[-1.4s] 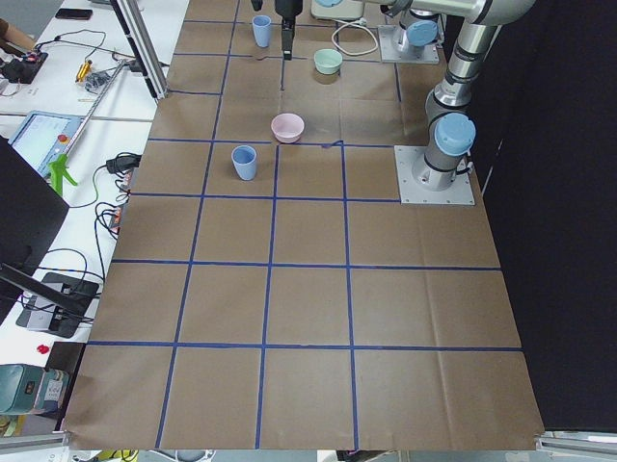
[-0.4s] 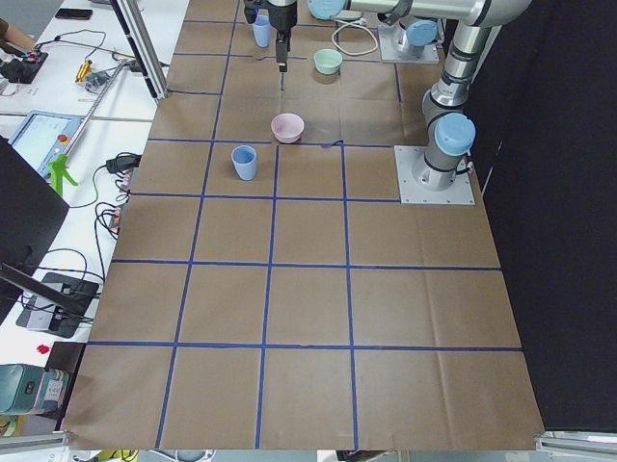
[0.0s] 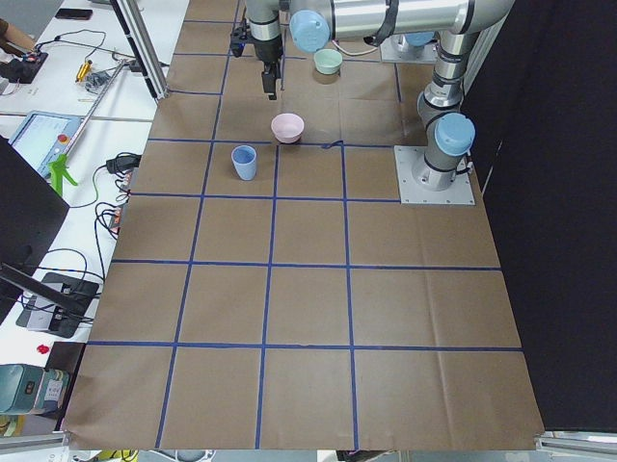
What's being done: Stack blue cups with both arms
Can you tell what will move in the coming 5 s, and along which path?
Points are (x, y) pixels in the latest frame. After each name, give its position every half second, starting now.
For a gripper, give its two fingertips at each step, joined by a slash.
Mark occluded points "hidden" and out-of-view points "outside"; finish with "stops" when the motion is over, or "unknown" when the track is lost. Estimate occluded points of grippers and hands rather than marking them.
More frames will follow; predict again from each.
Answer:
blue cup: (245, 163) (245, 163) (245, 163) (245, 163) (245, 163) (243, 139) (240, 109) (242, 91) (247, 81) stops
right gripper: (273, 99)/(268, 92) (262, 124)/(257, 116) (251, 148)/(246, 140) (246, 158)/(242, 151) (246, 156)/(244, 152) (245, 131)/(243, 128) (243, 100)/(241, 97) (246, 82)/(244, 79) (251, 72)/(249, 69) (252, 74)/(247, 68) (249, 59)/(245, 53)

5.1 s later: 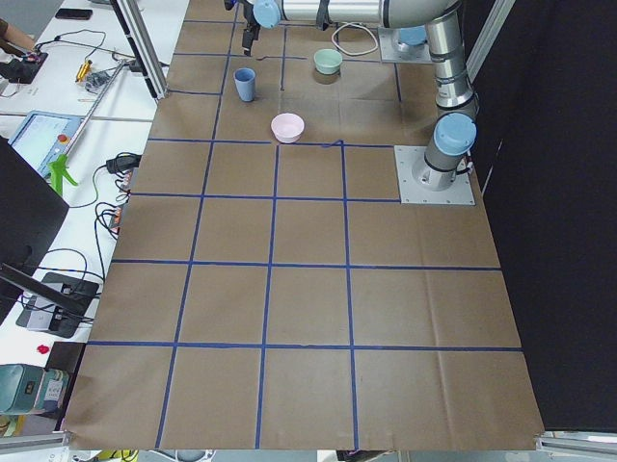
blue cup: hidden hidden (247, 31) (247, 43) (247, 56) (248, 64) (249, 69) (247, 71) stops
left gripper: outside outside (251, 19)/(250, 17) (251, 31)/(250, 29) (251, 45)/(250, 43) (251, 52)/(250, 50) (253, 58)/(251, 55) (250, 47)/(247, 44) (247, 37)/(244, 32) (245, 28)/(241, 23) outside
right gripper: (248, 55)/(245, 48) (262, 56)/(259, 49) (276, 57)/(274, 50) (284, 61)/(283, 55) (292, 65)/(291, 61) stops

